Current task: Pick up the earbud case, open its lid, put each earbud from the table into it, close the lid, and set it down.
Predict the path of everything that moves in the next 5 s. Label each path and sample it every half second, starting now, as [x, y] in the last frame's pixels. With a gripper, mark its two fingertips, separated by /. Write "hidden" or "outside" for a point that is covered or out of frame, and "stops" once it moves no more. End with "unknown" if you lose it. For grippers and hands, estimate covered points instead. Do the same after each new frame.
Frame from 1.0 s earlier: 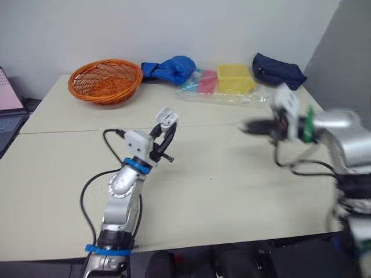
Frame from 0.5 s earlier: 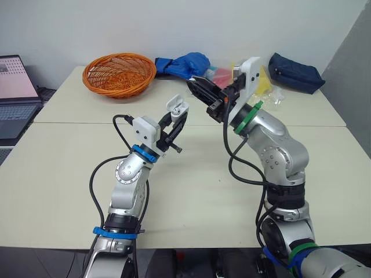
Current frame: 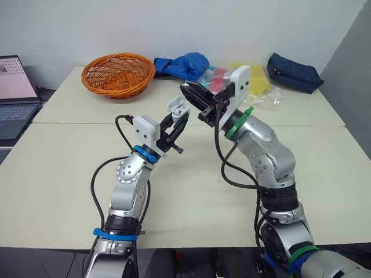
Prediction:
white earbud case: [179, 108] [179, 107] [181, 108] [181, 108] [181, 112] [180, 116] [183, 119] [188, 122] [194, 125] stops
white earbud: [184, 85] [186, 94] [187, 100] [186, 106] [186, 110] [186, 115] hidden hidden hidden hidden hidden
left gripper: [177, 111]/[189, 113] [178, 109]/[190, 112] [180, 111]/[192, 114] [180, 111]/[192, 114] [179, 114]/[190, 118] [178, 117]/[189, 122] [181, 119]/[191, 126] [185, 121]/[196, 128] [189, 123]/[200, 131] stops
right gripper: [180, 86]/[186, 82] [181, 95]/[188, 90] [182, 100]/[189, 94] [184, 105]/[196, 96] [196, 108]/[208, 99] [209, 111]/[220, 101] [210, 113]/[219, 104] [204, 114]/[211, 108] [199, 115]/[202, 112] [199, 115]/[203, 110] [200, 116]/[204, 107]

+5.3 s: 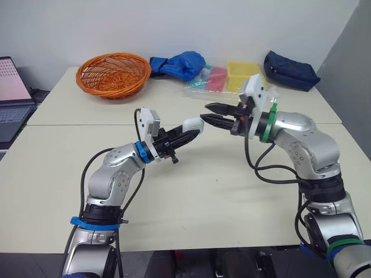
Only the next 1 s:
white earbud case: [193, 126] [185, 154] [179, 163]
left gripper: [190, 124]/[200, 130] [186, 151]/[191, 155] [178, 160]/[182, 163]
right gripper: [200, 116]/[205, 106] [216, 168]/[219, 142] [220, 178]/[222, 149]

